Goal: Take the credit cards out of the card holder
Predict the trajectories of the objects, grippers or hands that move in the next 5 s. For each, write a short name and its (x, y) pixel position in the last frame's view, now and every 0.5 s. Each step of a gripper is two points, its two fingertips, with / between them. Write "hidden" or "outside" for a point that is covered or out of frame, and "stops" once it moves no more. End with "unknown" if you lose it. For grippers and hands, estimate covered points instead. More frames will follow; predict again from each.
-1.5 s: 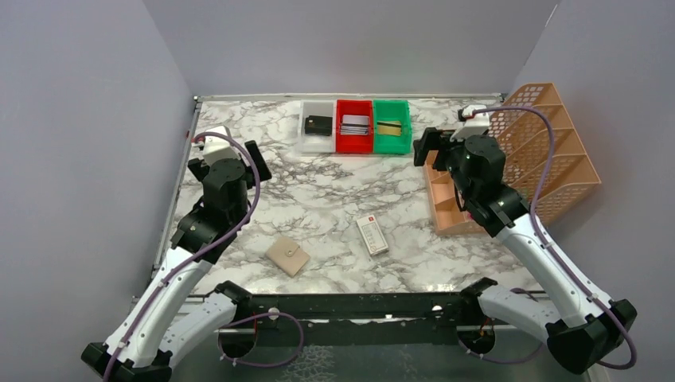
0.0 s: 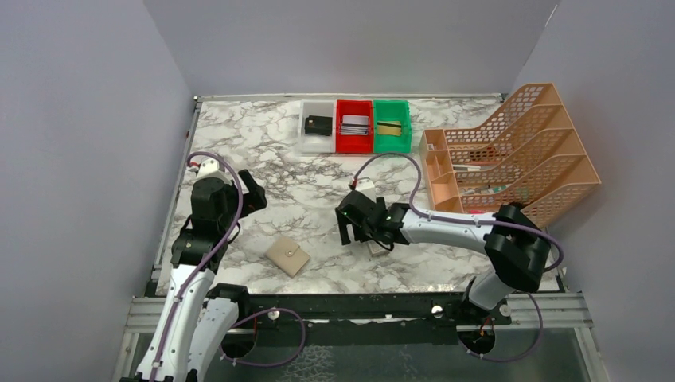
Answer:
small white box: (371, 234) hidden hidden hidden (425, 246) hidden (463, 248) stops
robot's right gripper: (346, 235)/(374, 229) (374, 236)/(404, 235) (371, 254)/(400, 254) (390, 239)/(419, 246) (366, 230)/(396, 233) (413, 226)/(441, 239) (364, 195)/(392, 197) (328, 148)/(356, 146) (318, 137)/(342, 134) (322, 141)/(345, 138) (328, 146)/(347, 146)

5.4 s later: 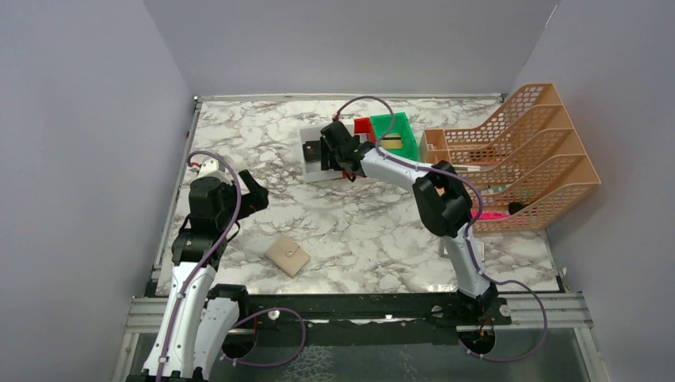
joined white, red and green bins: (359, 147) (333, 177) (319, 186) stops
tan card holder: (288, 255) (288, 255) (288, 255) (288, 255) (288, 255) (307, 257) (325, 259) (336, 260) stops
robot's left gripper: (238, 199)/(266, 189) (238, 199)/(266, 189) (238, 199)/(266, 189) (228, 198)/(257, 186) (222, 199)/(250, 185) (222, 199)/(250, 185) (232, 199)/(260, 188) (241, 199)/(269, 190) (263, 204)/(286, 197) (302, 237)/(320, 233) (304, 247)/(319, 245)
robot's right gripper: (325, 165)/(345, 164) (297, 200)/(319, 196) (280, 204)/(303, 198) (295, 229)/(314, 218) (287, 258)/(301, 243) (284, 249)/(293, 240) (332, 257)/(339, 255) (345, 259)/(359, 256) (337, 257)/(350, 252) (332, 257)/(342, 253) (336, 256)/(343, 254)

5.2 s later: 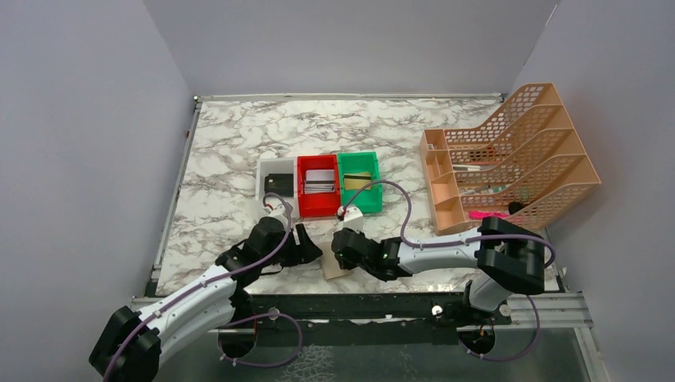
robot's left gripper: (306, 254)/(322, 252) (312, 251)/(328, 249) (325, 249)/(335, 248) (325, 254)/(328, 254) (325, 256)/(327, 255) (324, 255)/(327, 255) (314, 260)/(320, 259) (305, 251)/(319, 247) (314, 251)/(333, 251) (331, 255)/(352, 259) (322, 240)/(347, 240)
robot's right gripper: (336, 256)/(342, 254) (337, 256)/(341, 254) (339, 259)/(343, 258) (348, 262)/(351, 261) (360, 262)/(365, 261) (362, 261)/(364, 260) (354, 259)/(356, 258) (358, 261)/(360, 260) (359, 261)/(361, 261) (356, 254)/(357, 254) (350, 248)/(351, 248)

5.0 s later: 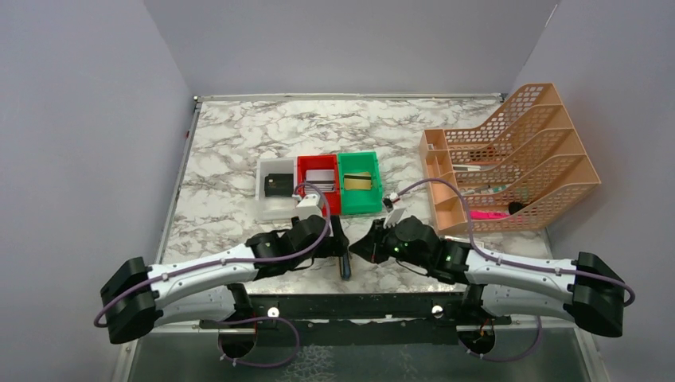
robot's left gripper: (323, 241)/(347, 240) (304, 242)/(329, 240) (312, 241)/(336, 241) (327, 245)/(348, 247) (327, 247)/(346, 249) (308, 246)/(329, 243) (282, 241)/(304, 233) (282, 243)/(304, 236) (299, 245)/(321, 241) (318, 246)/(337, 245) (333, 253)/(345, 254)
robot's right gripper: (350, 248)/(351, 248) (349, 244)/(350, 243) (387, 254)/(388, 254) (381, 245)/(390, 246) (360, 248)/(366, 246) (346, 266)/(356, 261) (333, 265)/(349, 256) (333, 260)/(345, 255) (344, 260)/(349, 258) (352, 258)/(355, 259) (354, 259)/(357, 259)

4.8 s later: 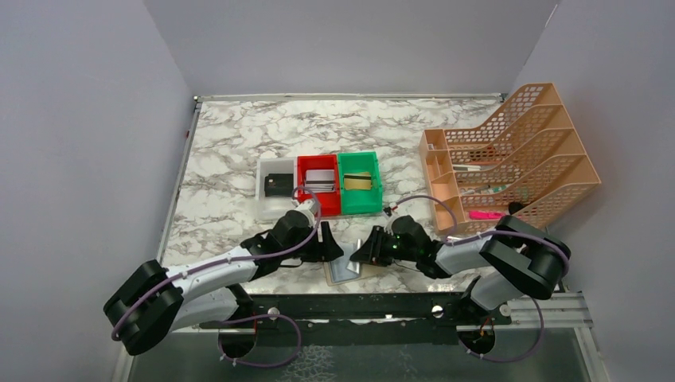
tan card holder: (350, 262) (355, 262) (358, 262) (361, 261) stops
robot's left gripper: (327, 252)/(343, 252) (337, 251)/(348, 252) (341, 253)/(353, 253) (345, 250)/(359, 250) (346, 248)/(360, 248) (320, 238)/(338, 236) (312, 241)/(330, 238) (309, 241)/(328, 238) (305, 242)/(324, 238) stops
robot's right gripper: (351, 258)/(355, 259) (354, 259)/(357, 259) (354, 259)/(357, 259) (354, 258)/(359, 259) (360, 254)/(372, 254) (355, 251)/(370, 245) (352, 256)/(369, 248) (348, 255)/(369, 247) (344, 259)/(365, 250) (343, 260)/(357, 254) (347, 258)/(351, 256)

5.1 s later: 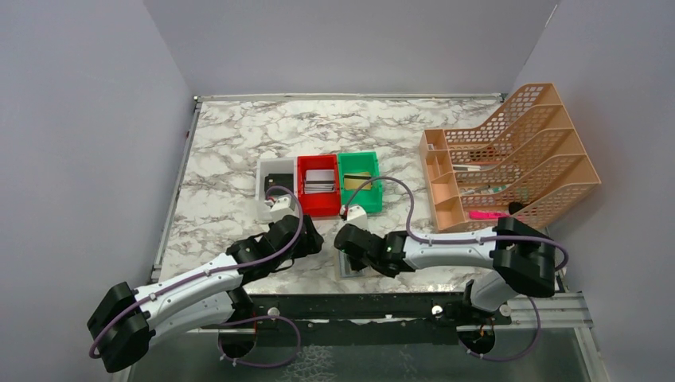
tan card holder: (364, 260) (350, 265) (362, 266) (361, 264) (358, 263) (343, 267) (343, 265) (344, 265) stops
robot's left gripper: (302, 242)/(322, 238) (304, 241)/(323, 238) (318, 242)/(335, 241) (340, 250)/(355, 252) (322, 242)/(341, 242) (300, 240)/(319, 237) (313, 246)/(332, 246) (315, 248)/(333, 248) (313, 245)/(331, 245) (317, 264)/(330, 264) (324, 269)/(327, 269)
robot's right gripper: (349, 257)/(352, 256) (344, 257)/(346, 256) (354, 261)/(355, 261) (361, 258)/(362, 258) (349, 254)/(350, 254) (338, 258)/(338, 258) (356, 256)/(358, 257) (365, 247)/(375, 249) (344, 260)/(351, 258) (342, 270)/(347, 269) (342, 273)/(344, 273)

